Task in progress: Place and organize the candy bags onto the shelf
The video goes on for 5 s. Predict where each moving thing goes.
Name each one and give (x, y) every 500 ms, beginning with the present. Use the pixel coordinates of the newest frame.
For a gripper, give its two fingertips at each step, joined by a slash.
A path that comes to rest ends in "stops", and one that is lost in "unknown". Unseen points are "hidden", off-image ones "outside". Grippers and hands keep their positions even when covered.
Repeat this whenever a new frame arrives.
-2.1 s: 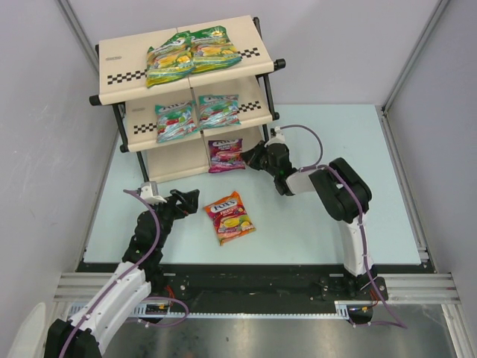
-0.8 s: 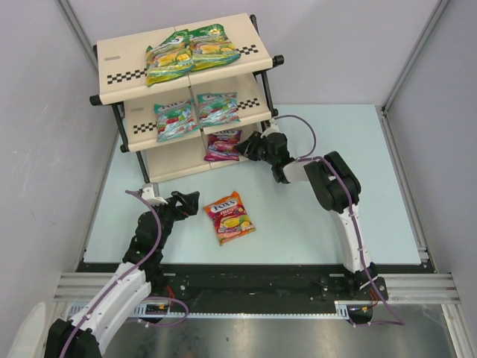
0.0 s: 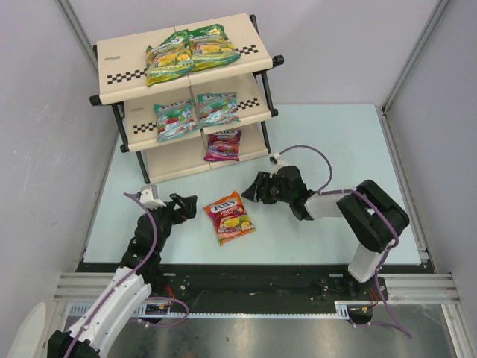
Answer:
orange candy bag: (230, 218) (230, 218) (228, 218) (221, 209) (203, 185) (184, 171) (185, 166) (191, 164) stops
robot's left gripper: (175, 201)/(195, 196) (175, 203)/(195, 197) (175, 203)/(195, 197) (170, 205)/(189, 196) (161, 207)/(179, 196) (154, 208)/(171, 195) (154, 208)/(172, 195) (157, 208)/(175, 195) (168, 207)/(185, 195) (187, 199)/(187, 198) (195, 190)/(195, 190)
robot's right gripper: (243, 194)/(253, 195) (239, 218)/(252, 217) (244, 222)/(244, 222) (233, 214)/(233, 214) (205, 187)/(205, 187) (186, 169)/(186, 169) (193, 162)/(195, 160) (216, 168)/(225, 162) (232, 170)/(242, 168) (253, 169)/(261, 169) (258, 165)/(263, 165)

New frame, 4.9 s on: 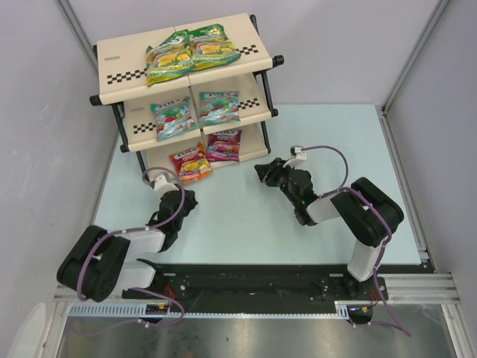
orange candy bag: (191, 164) (191, 164) (191, 162) (190, 161) (189, 161) (189, 161) (189, 161) (189, 159) (189, 155) stops
robot's left gripper: (193, 191)/(193, 191) (198, 183)/(198, 183) (200, 175)/(200, 175) (198, 172)/(198, 172) (192, 170)/(192, 170) (195, 182)/(195, 182) (190, 187)/(190, 187) (185, 180)/(185, 180) (185, 174)/(185, 174) (186, 172)/(186, 172) (186, 178)/(187, 178)

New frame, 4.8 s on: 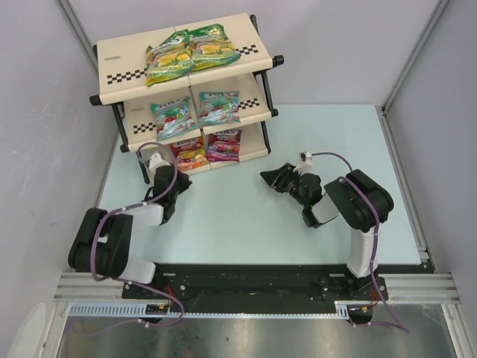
robot's left gripper: (186, 175)/(186, 175) (176, 181)/(192, 176) (176, 182)/(195, 177) (174, 181)/(193, 176) stops
robot's right gripper: (261, 173)/(265, 174) (237, 154)/(246, 154) (235, 147)/(246, 150) (232, 144)/(243, 147) (236, 146)/(236, 146) (237, 147)/(237, 147) (237, 147)/(237, 147) (237, 144)/(237, 144) (236, 144)/(236, 144) (235, 140)/(236, 140) (255, 145)/(259, 146)

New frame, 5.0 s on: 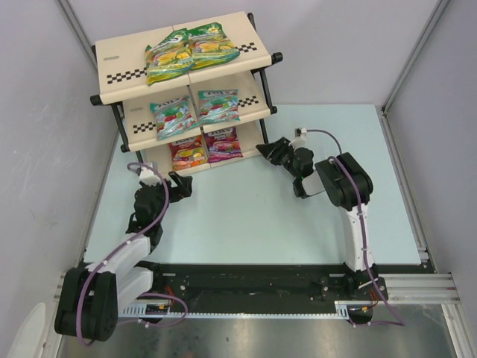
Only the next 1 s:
robot's left gripper: (171, 181)/(190, 176) (166, 180)/(186, 175) (155, 192)/(176, 183)
robot's right gripper: (257, 146)/(261, 147) (257, 160)/(269, 163) (276, 173)/(297, 174)

